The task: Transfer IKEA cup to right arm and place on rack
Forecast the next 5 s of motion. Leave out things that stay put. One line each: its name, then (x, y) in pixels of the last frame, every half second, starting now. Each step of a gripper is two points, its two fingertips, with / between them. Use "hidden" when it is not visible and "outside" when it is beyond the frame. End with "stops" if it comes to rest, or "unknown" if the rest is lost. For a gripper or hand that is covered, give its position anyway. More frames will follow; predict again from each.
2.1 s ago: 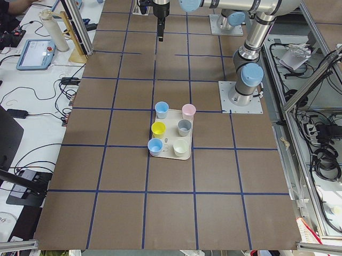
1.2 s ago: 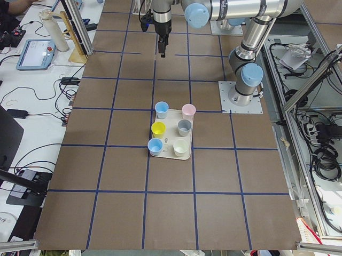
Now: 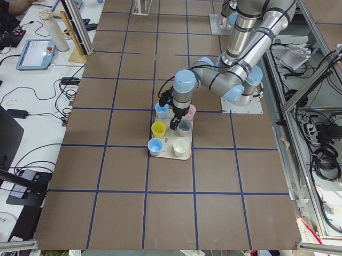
grey plastic cup: (184, 127) (184, 127) (184, 127) (184, 127) (184, 127) (185, 122) (186, 111) (184, 85) (179, 50) (175, 15) hidden
robot's left gripper: (175, 129)/(183, 116) (174, 135)/(181, 122) (176, 135)/(183, 122) (177, 135)/(182, 125) (178, 134)/(182, 128) (180, 131)/(180, 131) (180, 122)/(180, 122) (182, 86)/(183, 86) (170, 46)/(170, 45) (171, 21)/(171, 20) (175, 1)/(175, 1)

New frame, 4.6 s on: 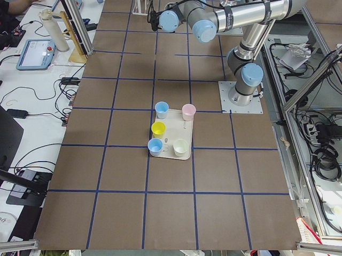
robot's left gripper: (172, 19)/(172, 18) outside outside outside outside outside outside outside stops

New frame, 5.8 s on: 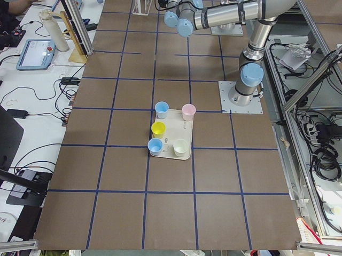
robot's left gripper: outside outside outside (159, 17)/(156, 3) (158, 54)/(156, 39) (155, 63)/(154, 49) (158, 43)/(158, 32) (161, 34)/(162, 24) (160, 34)/(161, 24) (159, 40)/(159, 29) (159, 41)/(159, 30)

